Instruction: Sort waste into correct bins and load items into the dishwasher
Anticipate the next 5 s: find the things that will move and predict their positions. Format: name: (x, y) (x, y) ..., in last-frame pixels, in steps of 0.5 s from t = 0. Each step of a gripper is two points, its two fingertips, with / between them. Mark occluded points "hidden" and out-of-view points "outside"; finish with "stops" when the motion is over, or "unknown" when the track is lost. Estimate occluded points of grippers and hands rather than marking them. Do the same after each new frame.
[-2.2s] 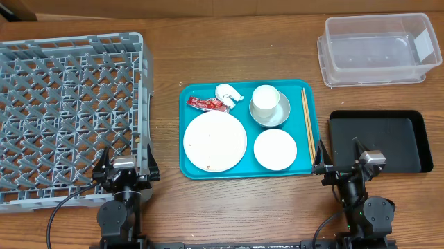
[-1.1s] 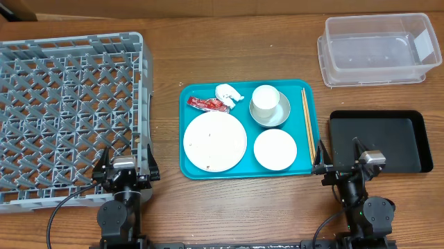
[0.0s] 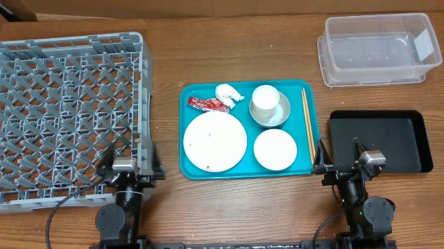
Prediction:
pale pink bowl: (275, 149) (275, 149) (275, 149) (275, 149) (275, 149) (275, 149) (275, 149) hidden hidden hidden (265, 132)
robot's left gripper: (117, 143)/(156, 143) (157, 144)/(180, 176) (151, 137)/(183, 143) (178, 109)/(209, 107) (187, 99)/(223, 101) (231, 120)/(250, 122) (269, 146)/(286, 154) (277, 161)/(292, 169) (272, 163)/(285, 172) (278, 166)/(279, 166) (298, 150)/(298, 150)

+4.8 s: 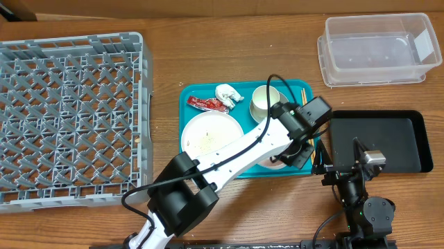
pale pink bowl: (273, 149) (253, 106) (133, 70) (87, 75) (74, 84) (71, 87) (64, 91) (62, 98) (62, 109) stops
robot's left gripper: (290, 160)/(290, 160) (271, 110)/(271, 110) (136, 54)/(136, 53) (71, 68)/(71, 68) (71, 85)/(71, 85) (67, 89)/(67, 89) (61, 92)/(61, 92) (50, 106)/(49, 99) (2, 124)/outside (58, 93)/(58, 93) (52, 104)/(52, 104)

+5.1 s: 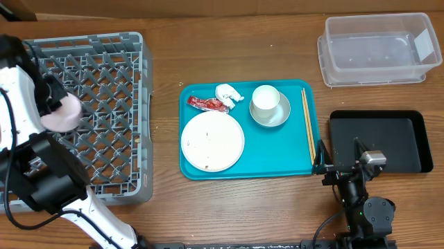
white cup: (265, 101) (265, 101) (265, 101) (265, 101) hidden hidden hidden hidden (123, 38) (75, 54) (77, 50)
robot's left gripper: (57, 108)/(57, 108) (50, 122)/(50, 122) (100, 37)/(111, 19) (245, 59)/(270, 72) (265, 90)/(278, 99) (273, 97)/(284, 105) (273, 110)/(274, 111) (286, 68)/(286, 68) (131, 29)/(131, 29) (62, 48)/(62, 48) (74, 50)/(74, 50)

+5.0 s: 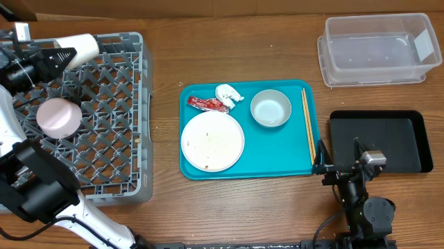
white cup: (78, 50) (74, 48) (78, 54) (79, 58) (74, 63) (73, 71) stops
robot's left gripper: (74, 50)/(74, 50) (71, 51)/(71, 51) (79, 57)/(79, 57) (76, 58)/(77, 58) (48, 69)/(48, 68) (21, 55)/(21, 55) (66, 10)/(71, 19) outside/(90, 1) outside outside outside

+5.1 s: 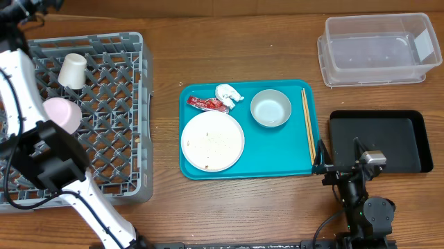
robot's left gripper: outside (19, 48)/(42, 26) (69, 26)/(69, 26) (78, 34)/(78, 34) (82, 50)/(82, 50) (79, 49)/(79, 49) (76, 59)/(76, 59) (64, 64)/(65, 64) (47, 63)/(47, 63) (120, 17)/(137, 10) (244, 88)/(269, 97)

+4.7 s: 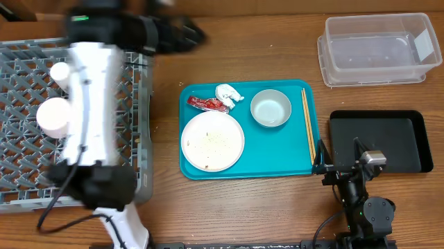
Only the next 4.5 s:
grey bowl: (270, 109) (270, 109) (270, 110) (260, 105) (201, 68) (87, 98) (62, 121) (55, 134) (49, 144) (47, 158)
robot's left gripper: (189, 47)/(216, 45) (265, 106)/(279, 115) (278, 122)/(289, 131) (283, 127)/(284, 127) (204, 54)/(205, 54) (76, 82)/(76, 82) (66, 112)/(66, 112) (49, 126)/(49, 125) (42, 135)/(42, 135) (37, 153)/(20, 137)

